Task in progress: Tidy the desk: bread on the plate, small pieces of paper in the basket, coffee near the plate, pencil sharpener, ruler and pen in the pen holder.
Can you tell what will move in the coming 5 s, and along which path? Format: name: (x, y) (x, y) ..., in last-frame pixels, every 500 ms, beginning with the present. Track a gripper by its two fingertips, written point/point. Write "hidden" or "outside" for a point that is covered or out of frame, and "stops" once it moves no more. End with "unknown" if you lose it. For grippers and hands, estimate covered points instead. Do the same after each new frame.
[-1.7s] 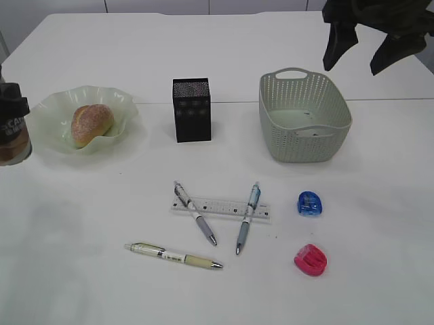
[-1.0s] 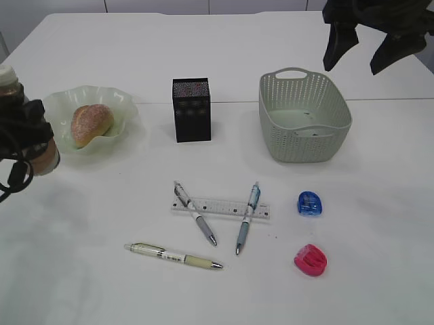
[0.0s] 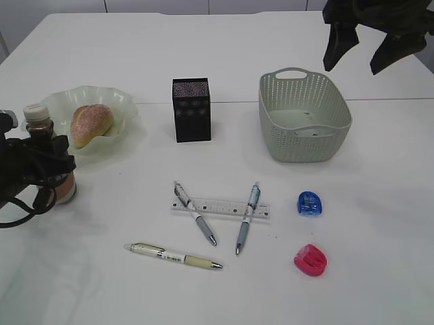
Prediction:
robot's left gripper: (49, 141)/(66, 141) (49, 141)/(68, 141) (44, 134)/(74, 134) (26, 90)/(59, 92) outside/(34, 97) outside outside outside outside outside outside
robot's right gripper: (329, 66)/(370, 68) (329, 66)/(370, 68) (329, 66)/(370, 68) (329, 66)/(370, 68) (329, 66)/(370, 68) (323, 63)/(364, 67) (336, 86)/(381, 92) (344, 138)/(389, 143) (322, 134)/(360, 136) (313, 170)/(348, 169) (314, 166)/(348, 163)

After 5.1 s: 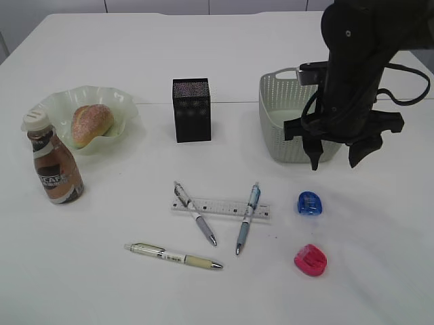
blue pencil sharpener: (309, 204) (309, 204) (309, 204) (309, 204) (309, 204) (309, 204) (309, 204) (307, 204) (303, 202) (299, 194) (300, 189)
robot's right gripper: (315, 165)/(349, 162) (303, 170)/(339, 168) (295, 202)/(329, 201) (289, 197)/(321, 196) (291, 196)/(322, 195) (292, 196)/(323, 195) (290, 204)/(321, 204) (289, 208)/(319, 208) (293, 208)/(313, 208) (286, 198)/(306, 196) (288, 194)/(307, 191)

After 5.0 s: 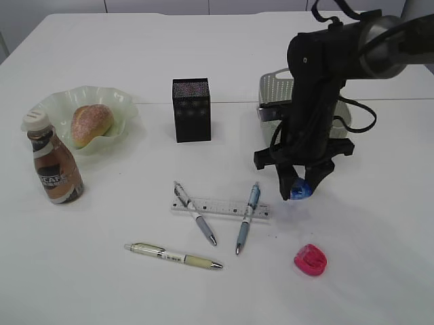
blue pencil sharpener: (300, 189) (292, 173) (280, 168) (253, 159) (238, 156) (233, 152) (216, 122) (200, 81) hidden (189, 56) (189, 61)
robot's right gripper: (287, 195)/(306, 192) (277, 179)/(295, 175) (267, 172)/(285, 169) (238, 152)/(258, 149) (216, 163)/(237, 158) (216, 163)/(236, 158) (196, 122)/(216, 117) (185, 78)/(204, 73) (178, 75)/(195, 69) (182, 65)/(198, 60) (182, 67)/(198, 62)

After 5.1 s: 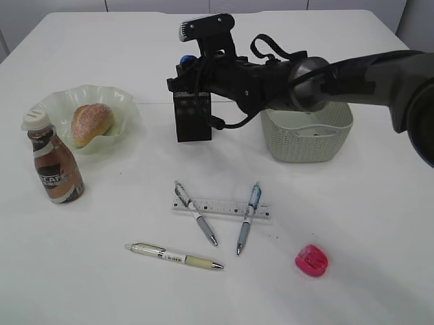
robot's right gripper: (182, 72)/(198, 66) (183, 72)/(198, 66) (183, 71)/(199, 66) (183, 68)/(200, 62) (184, 68)/(203, 62) (185, 70)/(204, 64) (199, 60)/(220, 53) (245, 90)/(269, 81) (253, 101)/(277, 94) (311, 176)/(337, 165) (333, 184)/(361, 170)

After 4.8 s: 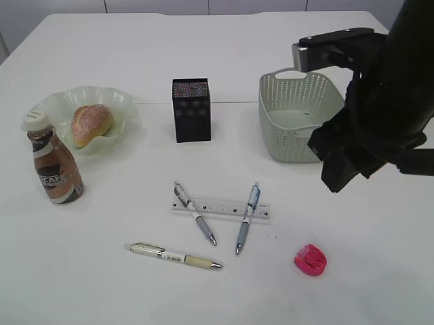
pink pencil sharpener: (311, 260) (311, 260) (311, 260) (311, 260) (311, 260) (311, 260) (311, 260) (311, 260) (311, 260) (305, 260) (277, 198)
robot's right gripper: (331, 185)/(358, 172) (333, 183)/(361, 170) (318, 212)/(353, 193) (307, 244)/(337, 223) (300, 260)/(324, 239) (299, 265)/(322, 244) (300, 277)/(322, 256) (298, 279)/(320, 257) (301, 276)/(317, 260) (300, 274)/(313, 261) (264, 222)/(280, 213)

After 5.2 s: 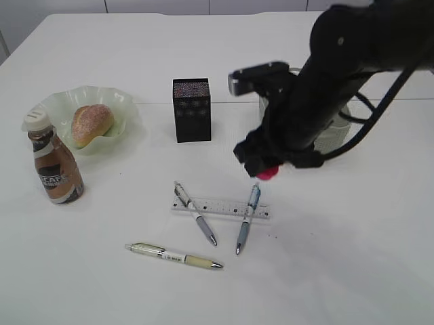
pink pencil sharpener: (265, 167) (245, 96) (227, 41) (217, 40) (207, 46) (198, 53) (198, 64) (199, 71) (201, 74) hidden hidden
robot's right gripper: (252, 177)/(269, 168) (228, 59)/(246, 51) (222, 47)/(239, 39) (206, 46)/(222, 39) (192, 59)/(207, 54) (189, 58)/(204, 53) (189, 73)/(203, 68) (190, 74)/(204, 70) (194, 78)/(209, 74) stops

